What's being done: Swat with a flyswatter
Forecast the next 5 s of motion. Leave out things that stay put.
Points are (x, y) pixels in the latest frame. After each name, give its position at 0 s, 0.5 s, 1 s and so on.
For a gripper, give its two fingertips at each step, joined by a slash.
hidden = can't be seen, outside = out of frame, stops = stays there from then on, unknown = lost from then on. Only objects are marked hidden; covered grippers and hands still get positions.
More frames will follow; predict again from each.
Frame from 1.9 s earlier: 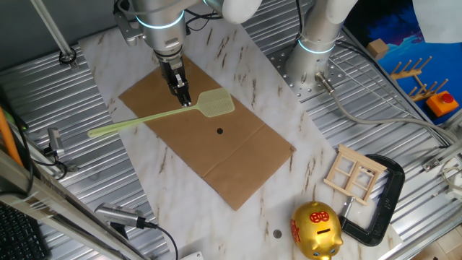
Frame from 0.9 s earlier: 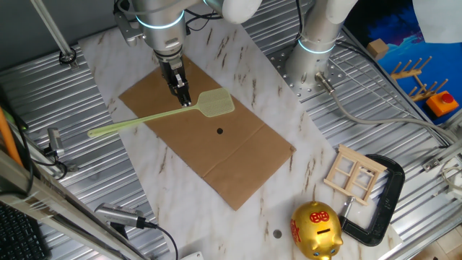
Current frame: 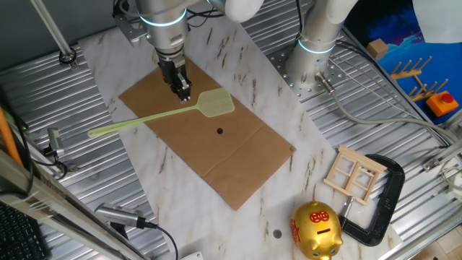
gripper: (184, 102)/(173, 88) (179, 97)/(177, 96) stops

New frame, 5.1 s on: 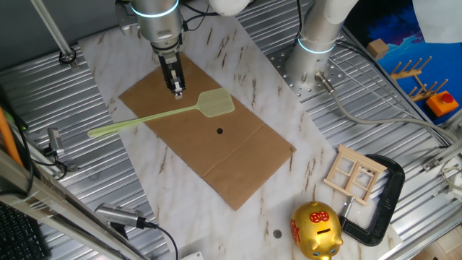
gripper: (178, 97)/(178, 97) (174, 95)/(174, 95) (157, 98)/(157, 98) (144, 103)/(144, 103) (141, 106)/(141, 106) (136, 111)/(136, 111) (136, 110)/(136, 110) (136, 110)/(136, 110) (136, 111)/(136, 109) (135, 119)/(134, 110) (134, 121)/(133, 115)

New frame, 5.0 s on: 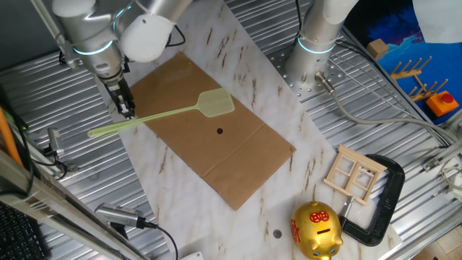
light green flyswatter: (173, 113) (173, 113) (173, 113) (173, 113) (172, 105) (172, 99) stops
gripper: (134, 121)/(133, 115) (135, 124)/(134, 120) (135, 126)/(134, 121) (135, 126)/(134, 122) (134, 119)/(133, 117) (134, 109)/(133, 106) stops

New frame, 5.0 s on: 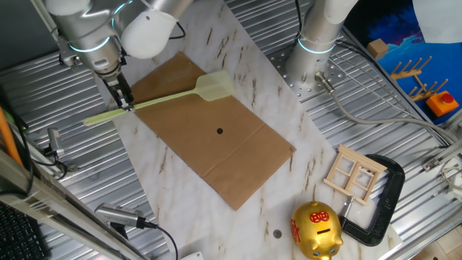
light green flyswatter: (170, 97) (174, 111) (178, 120) (179, 124) (174, 126) (168, 130) (166, 127) (165, 129) (163, 134) (162, 138) (162, 139)
gripper: (132, 111)/(131, 109) (134, 120)/(133, 118) (139, 129)/(139, 127) (137, 134)/(136, 131) (133, 135)/(133, 132) (128, 140)/(128, 137) (126, 140)/(125, 138) (126, 138)/(125, 135) (121, 144)/(121, 141) (122, 149)/(121, 147) (122, 149)/(121, 146)

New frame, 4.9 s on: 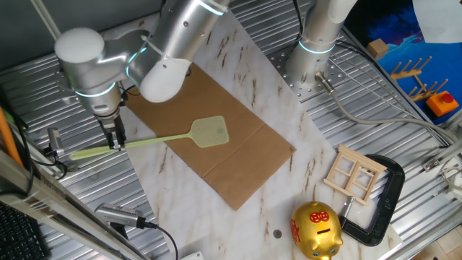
light green flyswatter: (162, 139) (161, 135) (165, 121) (175, 116) (183, 113) stops
gripper: (122, 150)/(121, 147) (121, 146)/(120, 143) (125, 134)/(124, 131) (137, 128)/(137, 125) (144, 125)/(144, 123) (145, 126)/(143, 122) (143, 123)/(141, 119) (139, 118)/(139, 118) (139, 118)/(139, 118) (139, 114)/(139, 114) (134, 101)/(134, 101)

